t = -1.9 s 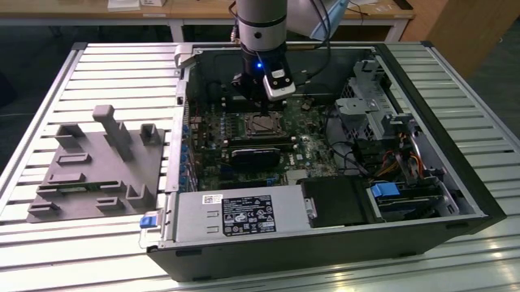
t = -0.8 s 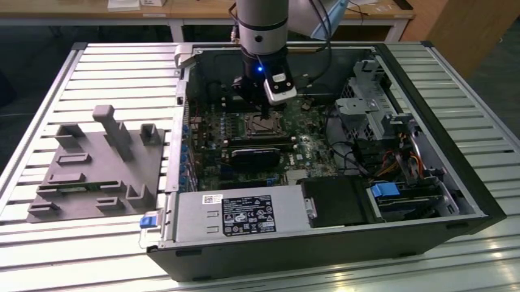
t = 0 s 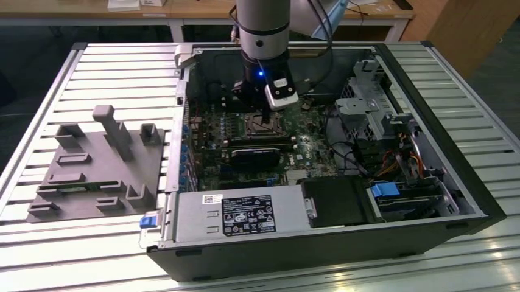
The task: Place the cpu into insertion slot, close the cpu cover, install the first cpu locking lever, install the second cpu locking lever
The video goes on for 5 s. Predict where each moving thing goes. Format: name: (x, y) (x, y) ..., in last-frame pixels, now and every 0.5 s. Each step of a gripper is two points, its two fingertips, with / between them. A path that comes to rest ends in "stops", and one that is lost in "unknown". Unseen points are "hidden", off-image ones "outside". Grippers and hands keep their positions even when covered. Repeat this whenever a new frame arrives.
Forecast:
gripper: (266, 124)/(266, 124) (267, 127)/(267, 127) (268, 129)/(267, 129) (267, 130)/(267, 130) (266, 129)/(266, 129) (265, 130)/(265, 130) (264, 131)/(264, 131) (262, 133)/(262, 133) (260, 134)/(260, 134) stops

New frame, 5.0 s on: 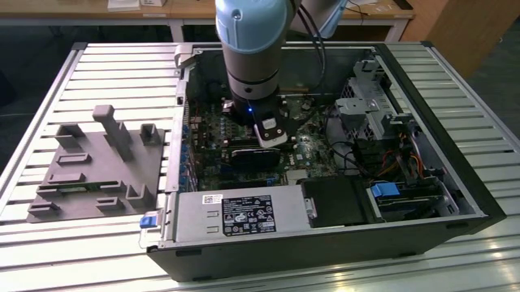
gripper: (257, 135)/(257, 135) (255, 136)/(255, 136) (252, 136)/(252, 136) (251, 137)/(251, 137) (249, 137)/(249, 137) (248, 137)/(247, 137) stops

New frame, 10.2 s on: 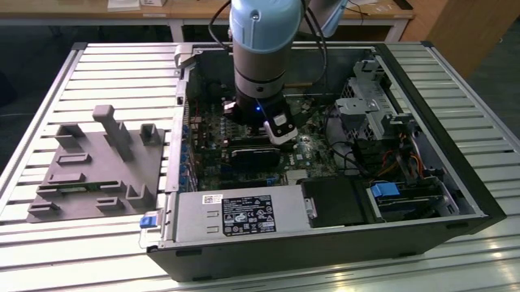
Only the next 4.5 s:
gripper: (256, 133)/(256, 133) (256, 131)/(256, 131) (257, 131)/(257, 131) (260, 131)/(259, 131) (263, 129)/(263, 129) (265, 126)/(265, 126) (265, 123)/(265, 123) stops

